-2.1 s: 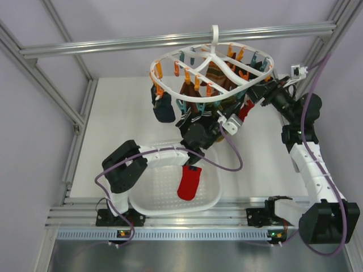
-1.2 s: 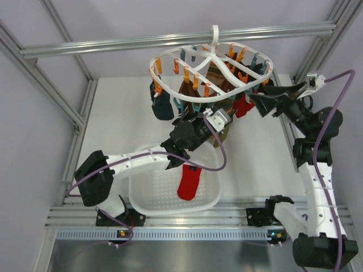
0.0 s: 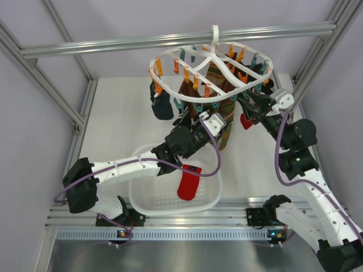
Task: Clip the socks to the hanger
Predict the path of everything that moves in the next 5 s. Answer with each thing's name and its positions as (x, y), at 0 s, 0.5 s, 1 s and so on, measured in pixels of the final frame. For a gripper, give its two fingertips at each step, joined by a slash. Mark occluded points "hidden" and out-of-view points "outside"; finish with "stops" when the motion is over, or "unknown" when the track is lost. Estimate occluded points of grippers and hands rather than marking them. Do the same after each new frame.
red sock with white pattern: (189, 182) (189, 182) (189, 182) (189, 182) (189, 182) (189, 182) (189, 182) (189, 182) (189, 182) (189, 182) (193, 175)
robot's left gripper: (227, 113)/(233, 119) (227, 113)/(232, 119) (226, 113)/(232, 119) (224, 114)/(231, 121) (224, 114)/(231, 121) (224, 114)/(231, 121) (225, 115)/(231, 122) (229, 114)/(235, 121) (209, 134)/(213, 147) (192, 161)/(195, 176) (192, 161)/(191, 177)
robot's right gripper: (239, 97)/(248, 91) (243, 95)/(256, 89) (242, 100)/(258, 93) (240, 95)/(258, 89) (238, 91)/(258, 85) (245, 87)/(252, 84) (246, 84)/(250, 83) (244, 85)/(247, 84) stops

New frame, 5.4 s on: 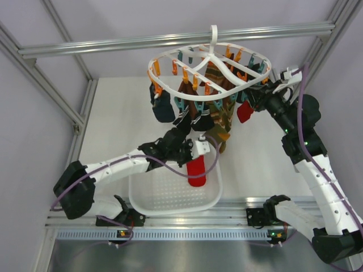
red sock with white pattern: (196, 169) (192, 162) (186, 162) (182, 165) (182, 175) (188, 169) (184, 174) (181, 177) stops
robot's left gripper: (195, 158)/(195, 158) (185, 158)/(185, 158) (185, 156)/(185, 156) (181, 158)/(181, 158) (177, 179)/(177, 180) (189, 161)/(189, 162) (185, 168)/(185, 168) (180, 178)/(176, 184) (179, 166)/(177, 175) (180, 172)/(183, 182) (176, 171)/(182, 179)

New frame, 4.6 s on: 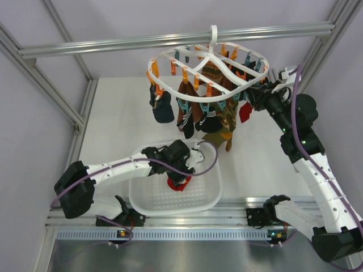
red sock with white pattern: (179, 178) (179, 178) (184, 172) (185, 173) (187, 175) (187, 176) (185, 171) (201, 158) (232, 141) (242, 126) (234, 120)
robot's left gripper: (177, 171)/(182, 181) (179, 174)/(181, 177) (184, 167)/(184, 167) (185, 175)/(185, 175) (188, 168)/(188, 175) (187, 176)/(187, 176) (188, 168)/(188, 168) (206, 149)/(206, 149) (251, 138)/(251, 138) (240, 113)/(240, 113) (235, 108)/(235, 108)

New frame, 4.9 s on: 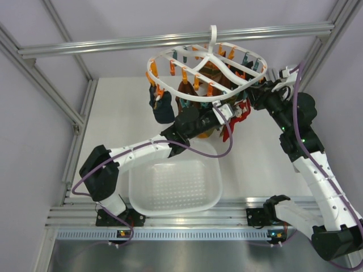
red sock with white pattern: (234, 120) (234, 121) (234, 122) (234, 121) (234, 120) (234, 117) (235, 115) (235, 115) (236, 115) (246, 116) (246, 114)
robot's left gripper: (236, 108)/(236, 108) (234, 111)/(234, 111) (233, 110)/(233, 110) (233, 107)/(233, 107) (233, 106)/(233, 106) (235, 100)/(235, 100) (236, 98)/(236, 98) (236, 97)/(236, 97) (238, 97)/(238, 97) (240, 106)/(245, 115) (223, 123)/(232, 145)
robot's right gripper: (245, 86)/(249, 85) (246, 86)/(249, 85) (245, 86)/(249, 85) (245, 86)/(248, 86) (245, 86)/(249, 85) (246, 85)/(249, 85) (244, 85)/(249, 84) (236, 87)/(249, 86) (237, 90)/(257, 88) (244, 97)/(265, 95) (255, 108)/(278, 105)

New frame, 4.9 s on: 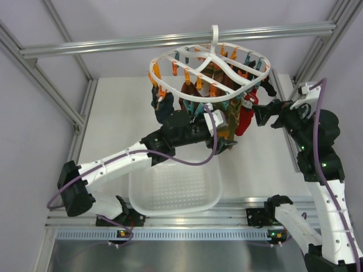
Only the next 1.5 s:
robot's left gripper: (228, 120)/(237, 141) (191, 128)/(202, 148) (129, 128)/(148, 141) (101, 133)/(124, 141)
robot's right gripper: (254, 105)/(277, 102) (252, 123)/(274, 117) (249, 139)/(270, 131) (254, 144)/(276, 134)

